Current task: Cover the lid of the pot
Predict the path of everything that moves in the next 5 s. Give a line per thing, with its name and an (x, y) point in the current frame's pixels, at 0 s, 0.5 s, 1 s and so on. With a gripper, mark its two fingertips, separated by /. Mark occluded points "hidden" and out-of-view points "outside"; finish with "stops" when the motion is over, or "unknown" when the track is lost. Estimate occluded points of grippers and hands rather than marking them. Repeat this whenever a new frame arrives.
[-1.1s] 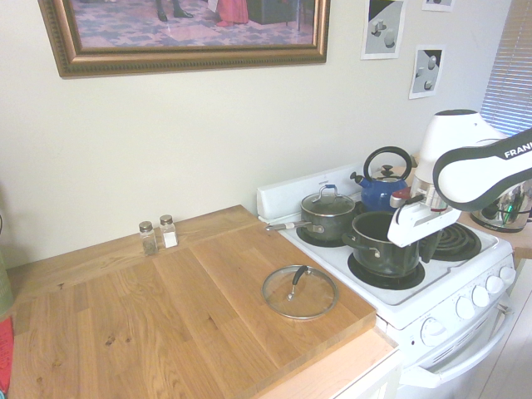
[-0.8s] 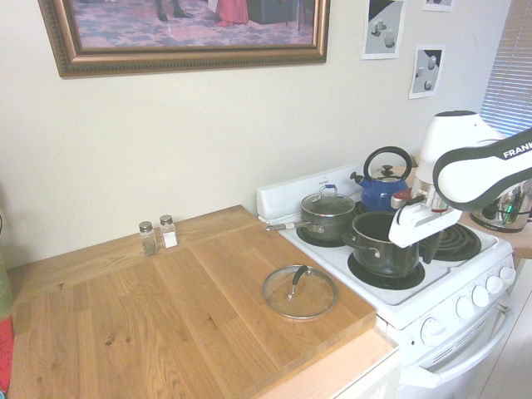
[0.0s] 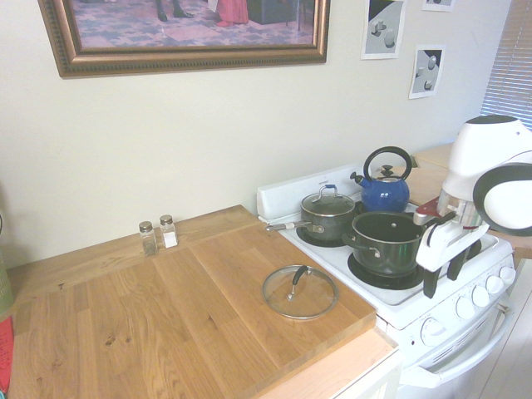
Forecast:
glass lid with black handle: (300, 291) (300, 291) (300, 291) (300, 291) (300, 291) (300, 291) (300, 291) (300, 291) (300, 292) (300, 292) (311, 276)
robot gripper: (430, 298)/(451, 279) (409, 327)/(430, 301) (353, 325)/(377, 301) (327, 309)/(358, 294) (302, 293)/(339, 287) (281, 280)/(323, 282) (279, 280)/(319, 283) (279, 279)/(315, 283) (285, 280)/(310, 283) (292, 281)/(305, 283) (307, 264)/(313, 265)

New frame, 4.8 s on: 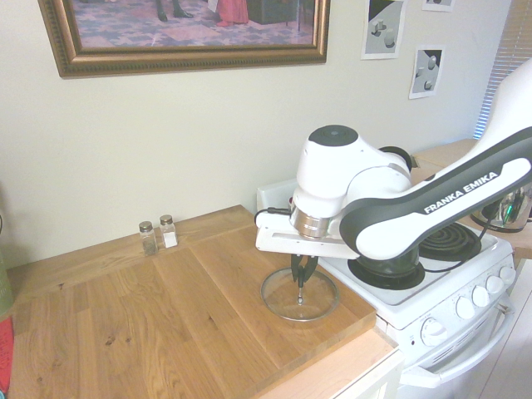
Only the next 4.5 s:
glass lid with black handle: (300, 293) (327, 251) (354, 210) (377, 180) (381, 197) (386, 213) (389, 225) stops
robot gripper: (296, 282)/(302, 283) (323, 238)/(330, 240) (351, 195)/(358, 197) (373, 163)/(381, 166) (378, 181)/(385, 183) (382, 199)/(389, 200) (386, 212)/(393, 213) (386, 214)/(394, 215) (381, 204)/(402, 208) (377, 194)/(411, 199)

